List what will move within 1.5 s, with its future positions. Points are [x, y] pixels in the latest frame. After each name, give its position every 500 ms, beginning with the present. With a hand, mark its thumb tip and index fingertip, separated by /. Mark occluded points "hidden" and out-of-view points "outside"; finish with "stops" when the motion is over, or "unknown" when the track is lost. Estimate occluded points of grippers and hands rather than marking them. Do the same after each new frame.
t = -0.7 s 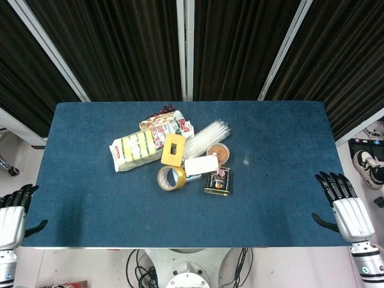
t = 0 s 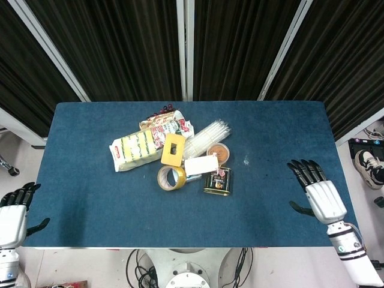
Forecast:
left robot hand: [49, 219]/[40, 185] [45, 223]/[35, 190] [40, 225]/[29, 191] [41, 224]/[29, 190]
right robot hand: [290, 202]/[287, 164] [213, 174]/[205, 151] [202, 175]/[192, 152] [199, 175]/[190, 154]

